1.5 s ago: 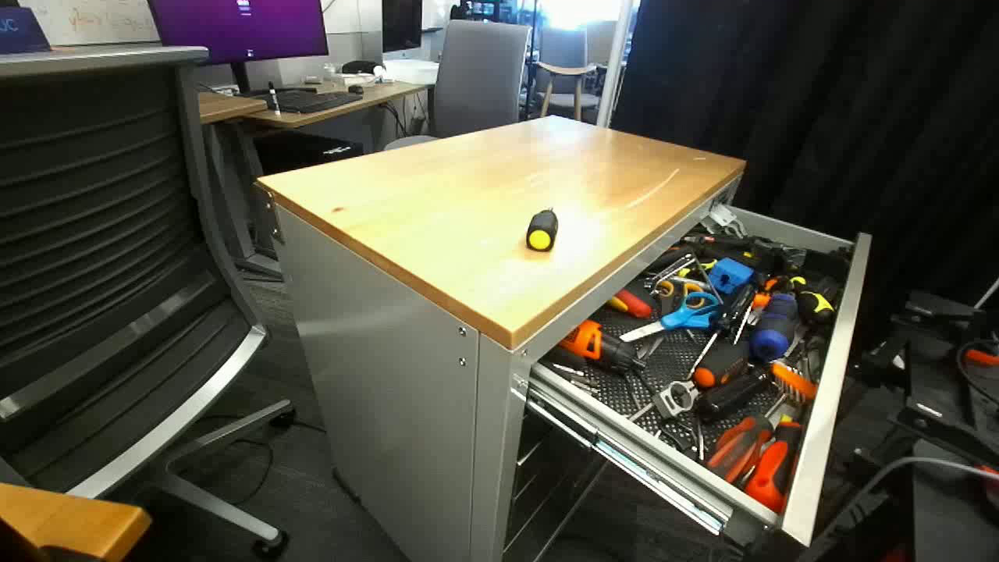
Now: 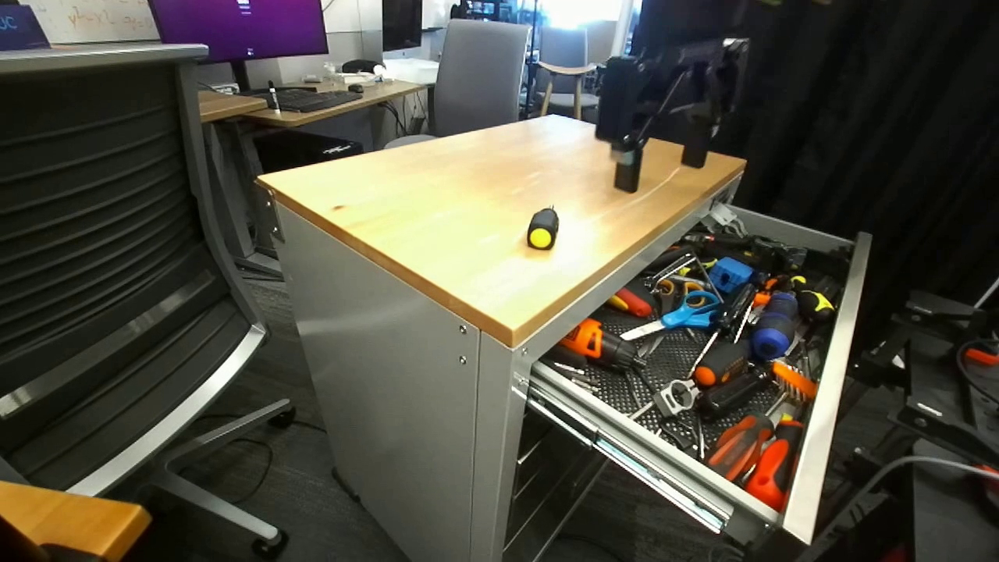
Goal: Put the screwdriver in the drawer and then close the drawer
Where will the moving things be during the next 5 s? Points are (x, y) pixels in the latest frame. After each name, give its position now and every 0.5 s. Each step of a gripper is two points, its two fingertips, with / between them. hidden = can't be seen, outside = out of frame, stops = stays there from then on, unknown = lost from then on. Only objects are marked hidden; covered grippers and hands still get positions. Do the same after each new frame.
black and yellow screwdriver: (543, 228) (543, 228) (543, 229) (578, 245) (697, 273) (678, 340) (670, 354) (670, 354) (663, 353) (615, 328) hidden
grey metal tool drawer: (718, 347) (718, 347) (718, 347) (718, 347) (718, 347) (718, 347) (718, 347) (718, 347) (710, 343) (656, 320) (590, 292)
gripper: (690, 165)/(630, 188) (576, 216)/(505, 229) (550, 221)/(507, 227) (560, 237)/(550, 240) (673, 271)/(669, 274) (717, 262)/(690, 283) (851, 327)/(812, 376) (956, 366)/(947, 416) (868, 391)/(862, 406) (779, 370)/(778, 370) (681, 337)/(681, 337)

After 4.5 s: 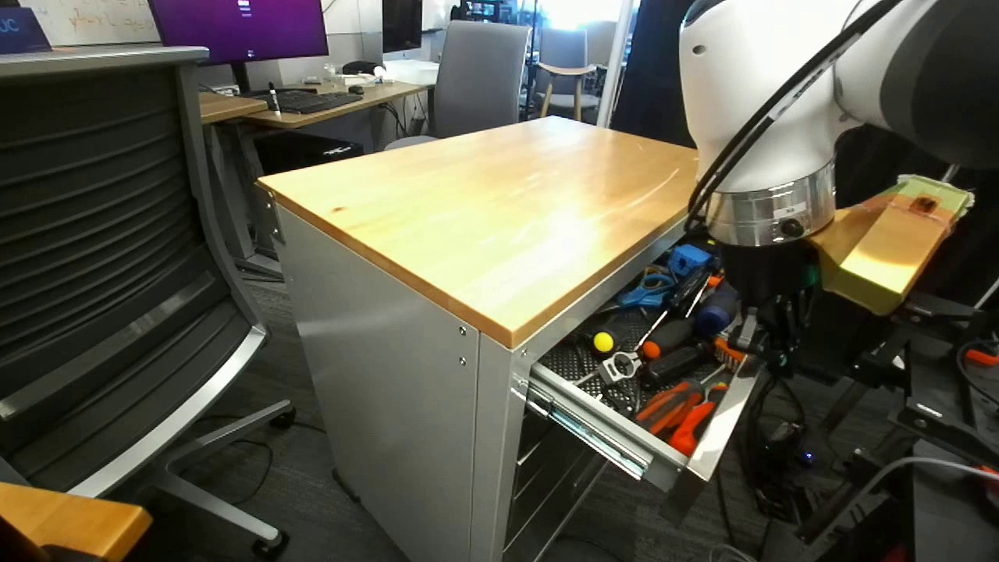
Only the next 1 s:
grey metal tool drawer: (660, 322) (594, 294) (559, 278)
gripper: (785, 372)/(784, 373) (687, 338)/(687, 339) (619, 317)/(618, 318)

